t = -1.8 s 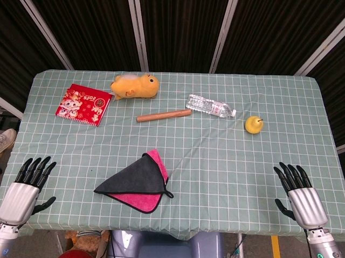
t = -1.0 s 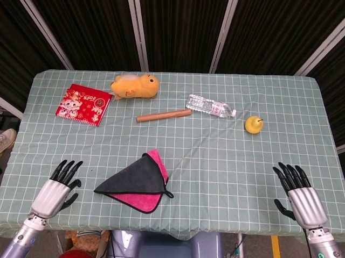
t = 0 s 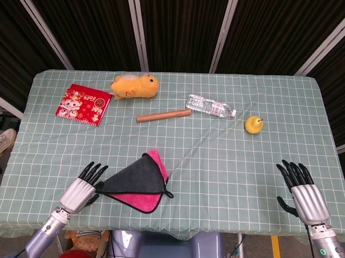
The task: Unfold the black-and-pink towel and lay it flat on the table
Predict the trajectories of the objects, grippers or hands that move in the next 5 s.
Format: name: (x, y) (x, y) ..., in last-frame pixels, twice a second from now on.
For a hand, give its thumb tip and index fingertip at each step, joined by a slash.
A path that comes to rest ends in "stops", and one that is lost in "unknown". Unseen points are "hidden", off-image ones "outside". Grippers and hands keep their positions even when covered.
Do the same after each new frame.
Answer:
left robot hand: (99, 195)/(101, 188) (100, 192)/(102, 187) (100, 189)/(102, 186) (101, 189)/(102, 186) (100, 189)/(102, 187) (100, 190)/(101, 187) (99, 189)/(101, 187) (98, 188)/(100, 185) (99, 186)/(101, 184) stops
right robot hand: (278, 197)/(277, 164) (270, 200)/(266, 168) (255, 205)/(248, 180) (220, 211)/(217, 197) (192, 214)/(189, 207) (175, 211)/(170, 202) (166, 205)/(162, 195) (166, 199)/(163, 191) (167, 195)/(165, 189) (166, 192)/(164, 188) (166, 188)/(164, 184)

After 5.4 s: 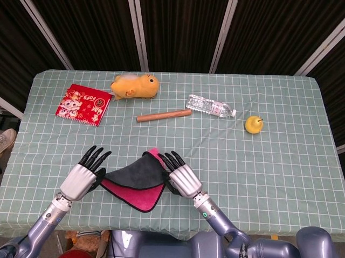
black-and-pink towel: (139, 181) (143, 178) (148, 165) (164, 141) (190, 140) (166, 135) (143, 128) (131, 118) (135, 108) (138, 111) (142, 133)
left robot hand: (101, 179)/(103, 176) (111, 172)/(114, 168) (126, 154)/(129, 149) (155, 136)/(158, 131) (171, 138)/(174, 133) (146, 127)/(149, 122) (117, 114)/(119, 109) (104, 98)/(107, 93) (109, 89)/(111, 83) (107, 98)/(109, 92) (103, 132)/(105, 127)
right robot hand: (166, 182)/(164, 178) (176, 158)/(175, 153) (186, 135)/(185, 130) (202, 109)/(201, 103) (223, 99)/(222, 94) (210, 109)/(209, 104) (185, 115)/(184, 110) (182, 105)/(181, 100) (184, 92)/(183, 86) (185, 92)/(184, 87) (189, 117)/(188, 112)

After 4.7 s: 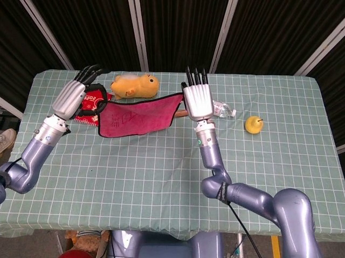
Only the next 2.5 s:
black-and-pink towel: (137, 116) (144, 145) (148, 158) (149, 170) (147, 175) (147, 175)
left robot hand: (103, 106)/(105, 101) (102, 150)/(105, 145) (114, 169)/(117, 164) (120, 184)/(125, 177) (117, 197)/(128, 181) (110, 205)/(127, 181)
right robot hand: (185, 97)/(184, 92) (192, 131)/(191, 126) (205, 139)/(204, 132) (212, 146)/(211, 129) (213, 152)/(211, 124) (212, 155)/(210, 126)

